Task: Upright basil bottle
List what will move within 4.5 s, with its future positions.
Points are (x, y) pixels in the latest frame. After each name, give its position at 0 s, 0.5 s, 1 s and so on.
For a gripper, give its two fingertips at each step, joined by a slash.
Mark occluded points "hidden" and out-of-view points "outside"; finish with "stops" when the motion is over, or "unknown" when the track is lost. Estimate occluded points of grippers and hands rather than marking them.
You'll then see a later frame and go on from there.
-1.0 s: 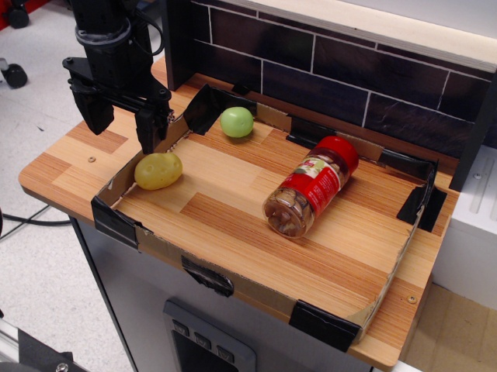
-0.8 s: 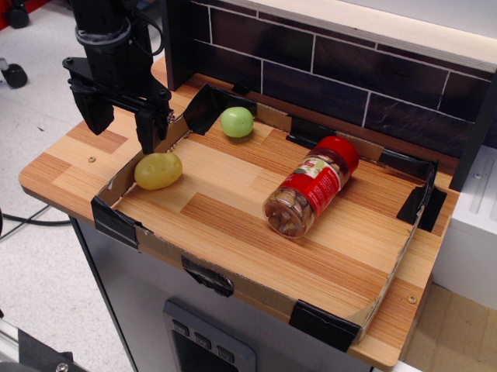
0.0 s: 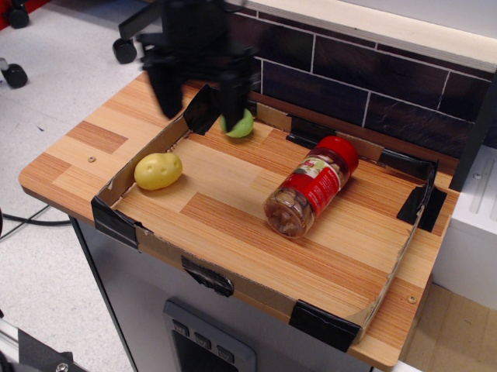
basil bottle with red cap: (311, 186) (311, 186) (311, 186) (311, 186) (311, 186) (312, 187) (313, 188) (321, 176) (314, 141) (309, 143)
black robot gripper: (171, 117)/(230, 131) (258, 120)/(319, 137) (292, 122)/(353, 140) (301, 134)/(358, 154) (309, 146)/(363, 168) (309, 151)/(361, 177) (310, 157)/(357, 184) (315, 137)/(370, 160) (300, 95)/(356, 112) (291, 100)/(346, 119)

